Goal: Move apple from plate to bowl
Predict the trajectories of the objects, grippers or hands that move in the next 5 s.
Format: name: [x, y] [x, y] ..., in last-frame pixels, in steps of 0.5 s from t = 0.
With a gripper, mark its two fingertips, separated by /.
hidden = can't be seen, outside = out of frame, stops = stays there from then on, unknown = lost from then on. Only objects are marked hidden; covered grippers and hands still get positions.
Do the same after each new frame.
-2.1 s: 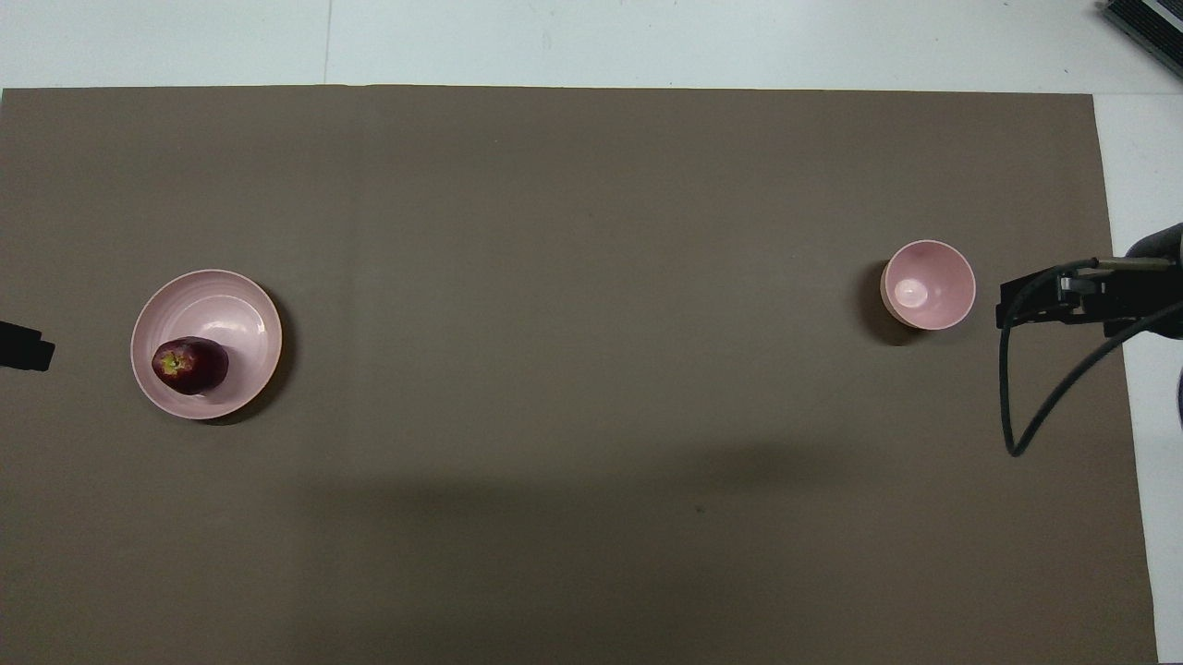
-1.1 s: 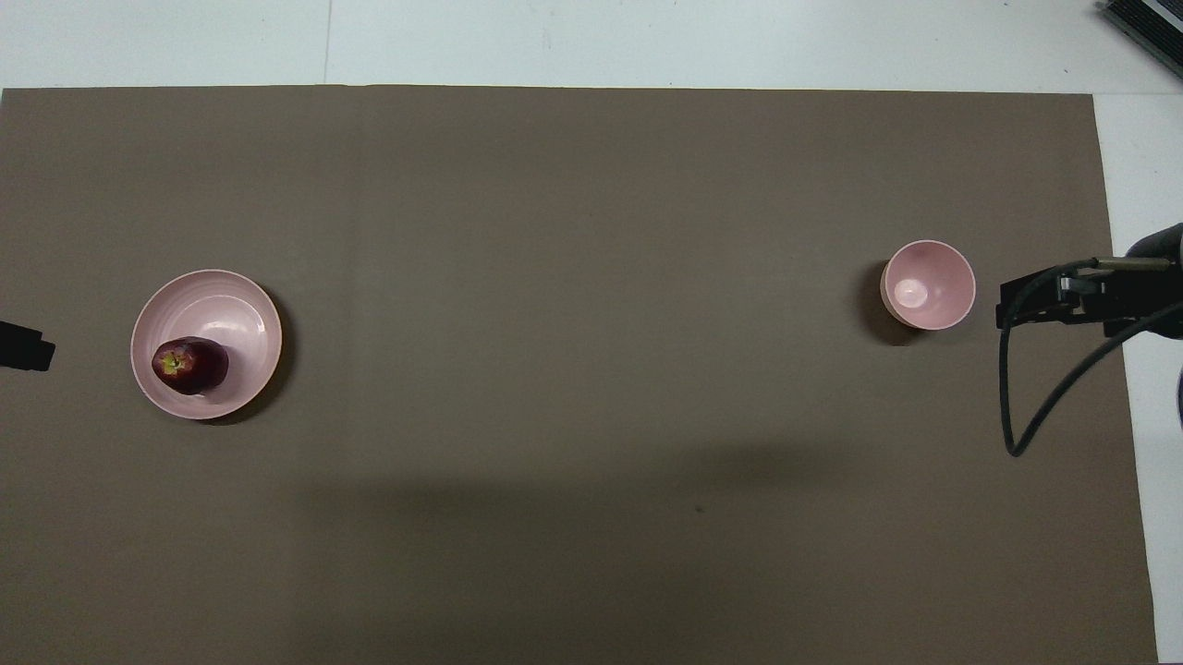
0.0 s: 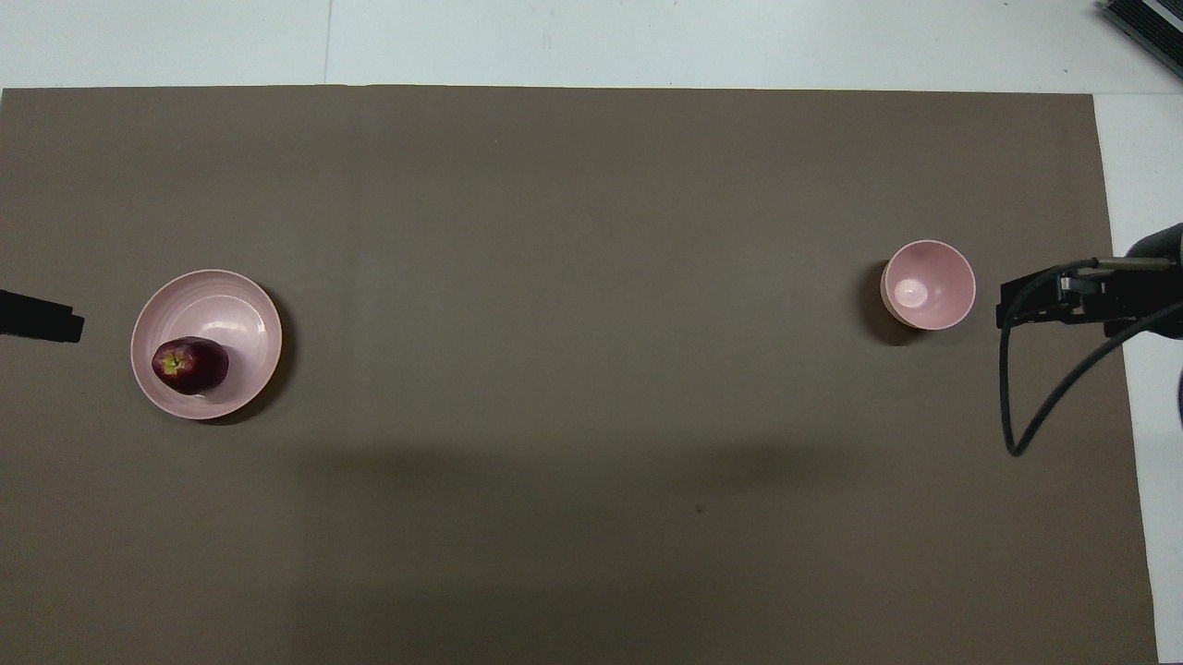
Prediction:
dark red apple: [190, 366] [190, 366] [190, 366] [190, 366] [190, 366] [191, 365] [191, 360] [196, 338] [293, 335] [417, 336] [501, 336]
robot's left gripper: [70, 328]/outside [117, 334]/[30, 327] [184, 359]/[110, 351] [212, 370]/[143, 362] [218, 366]/[150, 360] [225, 357]/[159, 349] [222, 358]/[166, 351] [220, 338]/[162, 329] [324, 330]/[277, 327] [453, 328]/[416, 334] [528, 324]/[498, 339]
robot's right gripper: [1106, 325]/[1005, 317] [1106, 325]/[1005, 317] [1106, 325]/[1005, 317] [1106, 325]/[1005, 317] [1106, 325]/[1005, 317] [1106, 325]/[1005, 317] [1112, 325]/[1011, 316] [1135, 327]/[1034, 314] [1063, 339]/[972, 319] [835, 362]/[776, 312] [691, 363]/[666, 292]

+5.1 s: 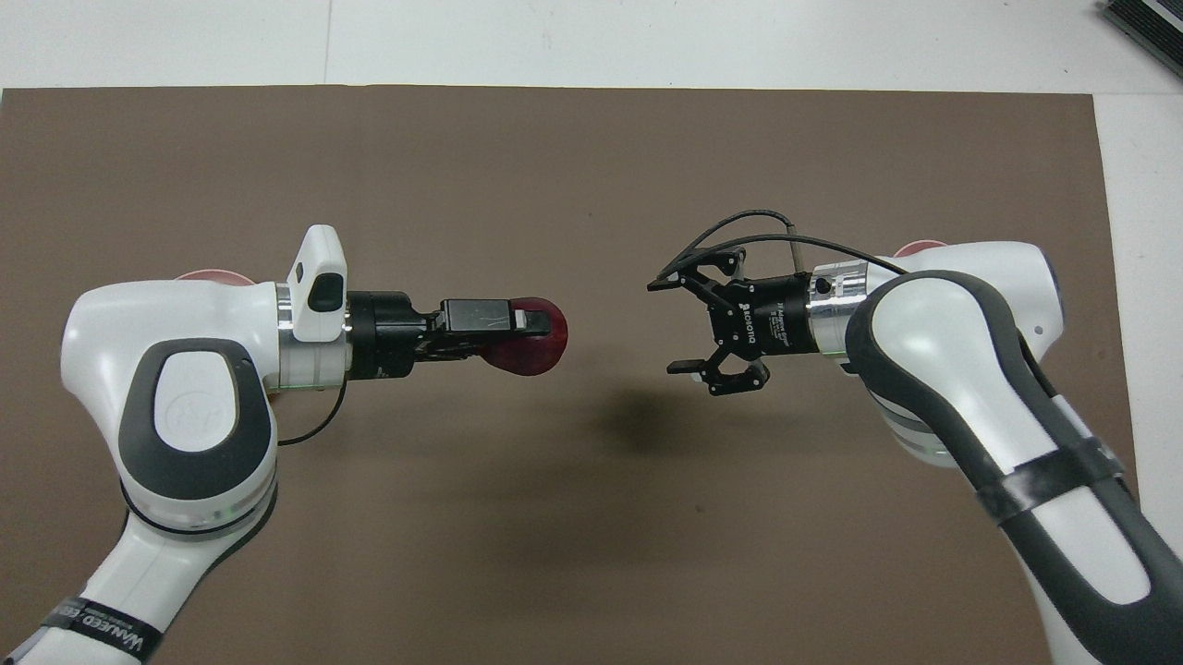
dark red apple: [525, 336] [573, 335] [584, 337] [589, 340] [592, 342] [599, 343] [672, 332] [803, 310] [904, 296] [943, 300] [939, 297]
robot's left gripper: [549, 317]/[520, 334] [593, 314]/[562, 333] [606, 317]/[572, 336] [615, 322]/[580, 340] [615, 322]/[580, 340] [615, 313]/[571, 338] [596, 305]/[550, 328] [507, 310]/[453, 320] [330, 320]/[262, 315] [203, 290]/[116, 278] [83, 309]/outside
robot's right gripper: [666, 363]/[649, 288] [597, 360]/[599, 278] [587, 367]/[590, 282] [581, 374]/[581, 301] [580, 371]/[580, 305] [584, 370]/[584, 304] [654, 359]/[646, 298] [810, 328]/[795, 273] [912, 309]/[883, 263] [971, 313]/[932, 277] [968, 302]/[924, 263]

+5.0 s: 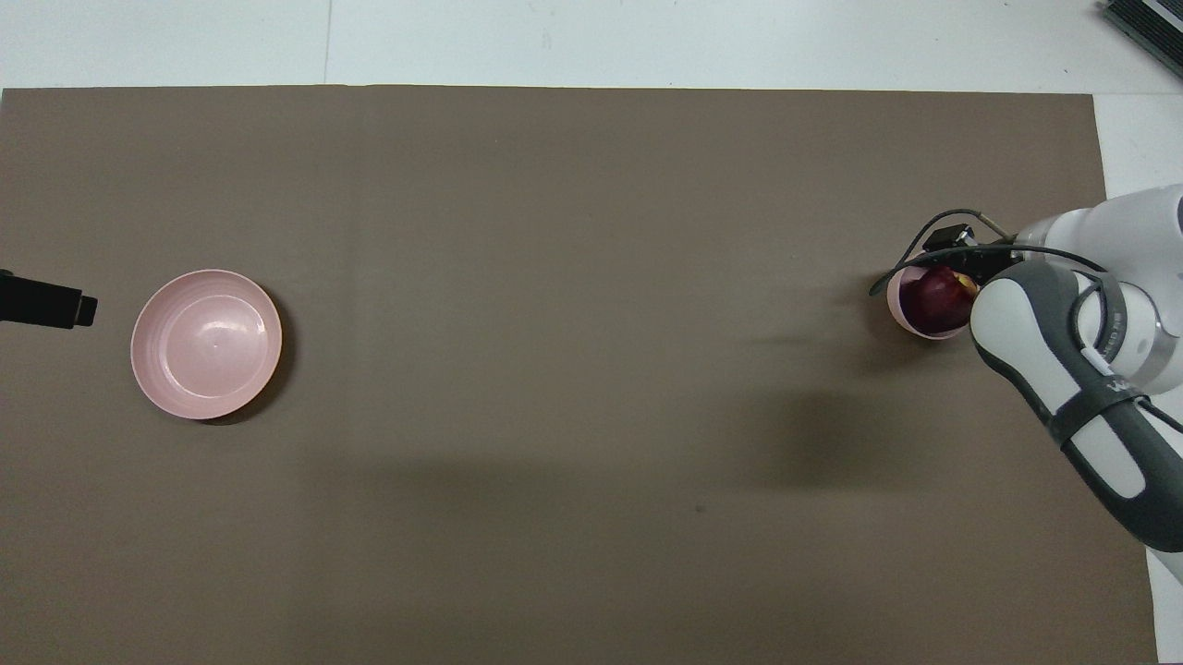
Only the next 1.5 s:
robot's left gripper: [83, 309]/outside [75, 325]/outside [49, 327]/outside [49, 326]/outside
robot's right gripper: [968, 302]/[924, 263] [1000, 286]/[943, 248] [1040, 288]/[968, 268] [1116, 314]/[1025, 300]

